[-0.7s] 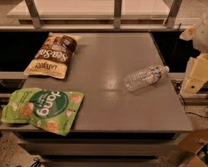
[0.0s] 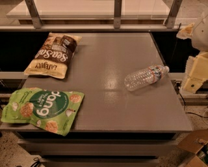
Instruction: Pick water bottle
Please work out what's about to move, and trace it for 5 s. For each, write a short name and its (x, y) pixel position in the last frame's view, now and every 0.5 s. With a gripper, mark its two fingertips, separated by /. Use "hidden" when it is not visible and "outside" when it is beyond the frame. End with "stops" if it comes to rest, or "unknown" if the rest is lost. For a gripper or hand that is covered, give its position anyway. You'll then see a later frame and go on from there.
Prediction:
clear plastic water bottle: (146, 77) (146, 77) (146, 77) (146, 77) (146, 77) (146, 77) (146, 77) (146, 77) (146, 77) (144, 72) (144, 66)
robot gripper: (177, 36)/(182, 92) (159, 40)/(176, 91) (149, 45)/(172, 92) (142, 51)/(169, 93) (136, 56)/(165, 94) (134, 58)/(163, 94) (133, 62)/(159, 92) (134, 66)/(153, 90) (134, 71)/(148, 87) (135, 67)/(145, 81) (134, 61)/(145, 75)

